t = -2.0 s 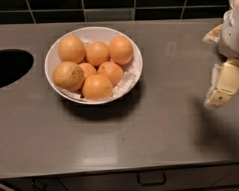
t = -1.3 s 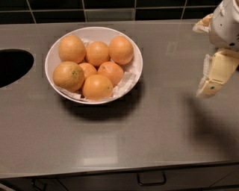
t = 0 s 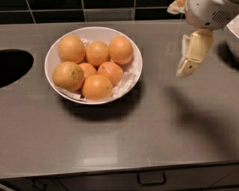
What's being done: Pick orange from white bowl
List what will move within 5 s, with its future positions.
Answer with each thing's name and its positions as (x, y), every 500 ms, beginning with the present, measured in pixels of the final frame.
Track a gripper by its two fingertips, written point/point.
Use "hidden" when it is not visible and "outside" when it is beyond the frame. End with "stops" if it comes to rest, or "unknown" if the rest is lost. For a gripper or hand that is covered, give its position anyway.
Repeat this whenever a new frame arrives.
robot gripper: (168, 11)/(180, 76) (159, 10)/(172, 72) (149, 10)/(164, 68) (139, 10)/(156, 63) (127, 12)/(149, 60) (121, 13)/(143, 59) (113, 13)/(137, 58) (109, 15)/(133, 59) (108, 17)/(132, 60) (108, 18)/(132, 61) (110, 27)/(128, 60)

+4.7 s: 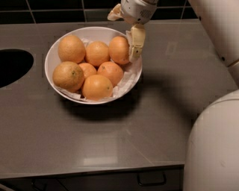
robot gripper: (108, 18)/(132, 61) (111, 31)/(126, 59) (112, 35)/(124, 58) (112, 35)/(124, 58) (112, 35)/(124, 58) (112, 36)/(124, 58) (111, 36)/(124, 58) (111, 35)/(124, 58) (109, 33)/(124, 60) (109, 34)/(124, 61) (110, 35)/(124, 61)

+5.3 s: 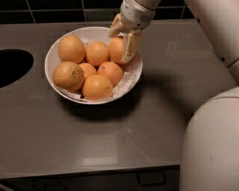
orange: (121, 50) (121, 50) (121, 50) (121, 50) (121, 50) (121, 50) (121, 50) (121, 50) (121, 50) (124, 43) (124, 34)
robot gripper: (110, 35)/(124, 61) (109, 37)/(123, 61) (108, 37)/(123, 62) (108, 38)/(122, 63) (108, 39)/(122, 63) (108, 40)/(122, 64) (108, 41)/(121, 64) (108, 42)/(121, 64) (108, 42)/(121, 64) (110, 34)/(124, 58) (108, 25)/(127, 51)

